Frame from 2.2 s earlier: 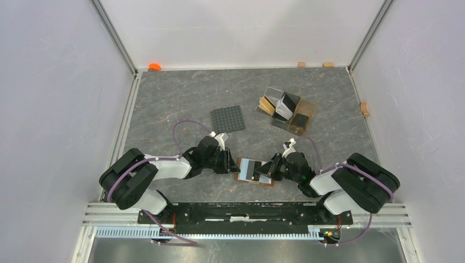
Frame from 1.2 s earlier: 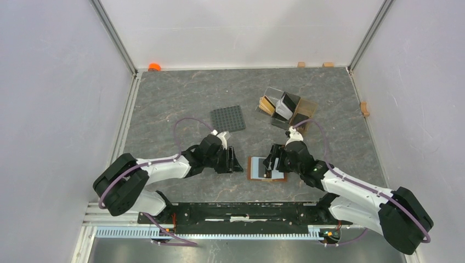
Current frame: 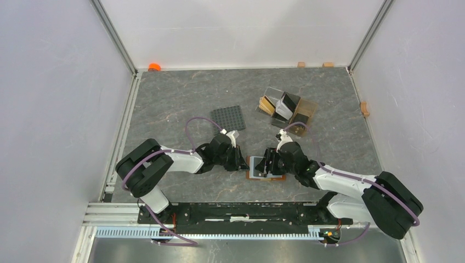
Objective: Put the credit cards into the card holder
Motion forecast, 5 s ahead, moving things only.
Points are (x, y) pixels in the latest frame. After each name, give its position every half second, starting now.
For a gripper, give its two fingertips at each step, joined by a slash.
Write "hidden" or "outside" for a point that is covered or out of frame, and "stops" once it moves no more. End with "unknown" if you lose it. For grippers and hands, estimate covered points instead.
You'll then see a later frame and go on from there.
brown leather card holder: (266, 168) (264, 165) (263, 161) (262, 161) stops
robot's left gripper: (248, 168)/(249, 168) (247, 168)/(248, 168) (246, 168)/(246, 168) (245, 168)/(245, 168) (244, 168)/(244, 168) (244, 168)/(244, 168) (247, 160)/(247, 160) (228, 158)/(236, 157) (234, 148)/(244, 147) (241, 149)/(253, 148) (244, 156)/(254, 156)
robot's right gripper: (256, 168)/(265, 168) (250, 165)/(260, 165) (254, 150)/(271, 145) (270, 153)/(285, 150) (278, 150)/(279, 150) (277, 146)/(277, 146) (256, 152)/(256, 152) (244, 164)/(247, 163) (253, 142)/(266, 135) (265, 160)/(275, 156) (259, 163)/(268, 159)

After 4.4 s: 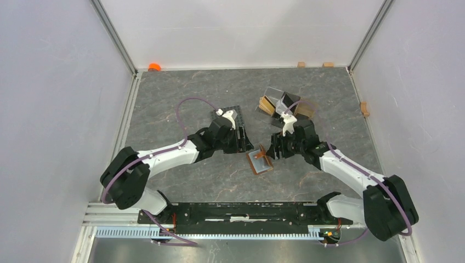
brown leather card holder: (260, 160) (259, 160) (259, 161) (257, 157) (255, 151) hidden (260, 164) (257, 165) stops
robot's left gripper: (241, 148)/(253, 147) (242, 155)/(254, 154) (247, 157)/(252, 157) (247, 159)/(249, 159) (223, 139)/(234, 136) (209, 139)/(222, 136) (220, 150)/(231, 149) (245, 150)/(254, 152) (252, 155)/(257, 155) (246, 165)/(251, 165) (250, 159)/(260, 160)
robot's right gripper: (267, 153)/(278, 149) (259, 164)/(269, 159) (260, 159)/(268, 157) (258, 161)/(259, 161) (254, 142)/(254, 142) (257, 154)/(257, 154) (252, 175)/(264, 160) (262, 175)/(272, 173) (259, 173)/(267, 173) (261, 159)/(270, 158) (266, 163)/(276, 162)

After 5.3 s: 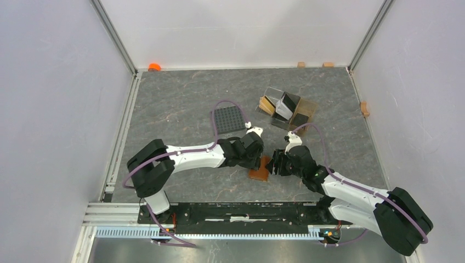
robot's left gripper: (251, 163)/(259, 165) (249, 164)/(254, 166) (249, 163)/(252, 164) (248, 162)/(249, 162) (247, 161)/(249, 162) (248, 161)/(249, 162) (246, 161)/(250, 163) (246, 162)/(253, 166) (247, 162)/(251, 165) stops

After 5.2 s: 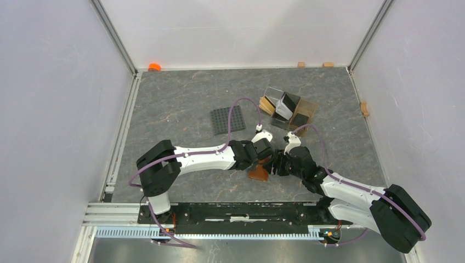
robot's left gripper: (249, 161)/(250, 162) (249, 161)/(249, 161) (248, 163)/(248, 163) (253, 166)/(253, 166) (254, 163)/(254, 163) (258, 163)/(258, 163) stops

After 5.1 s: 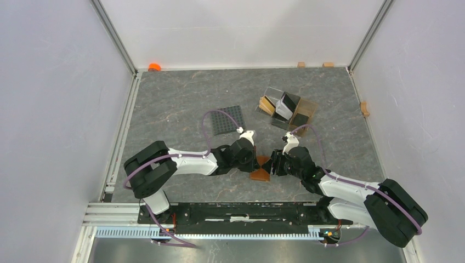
robot's left gripper: (259, 167)/(259, 167) (259, 167)/(259, 167) (260, 166)/(260, 166) (258, 166)/(258, 166) (256, 164)/(256, 164) (256, 161)/(256, 161) (254, 150)/(258, 150) (248, 162)/(257, 167) (249, 159)/(256, 163) (253, 161)/(254, 162) (253, 161)/(254, 161)
robot's right gripper: (262, 166)/(270, 165) (263, 166)/(271, 166) (264, 167)/(271, 166) (265, 167)/(273, 166) (267, 166)/(275, 166) (268, 164)/(277, 163) (269, 162)/(279, 161) (270, 163)/(280, 162) stops

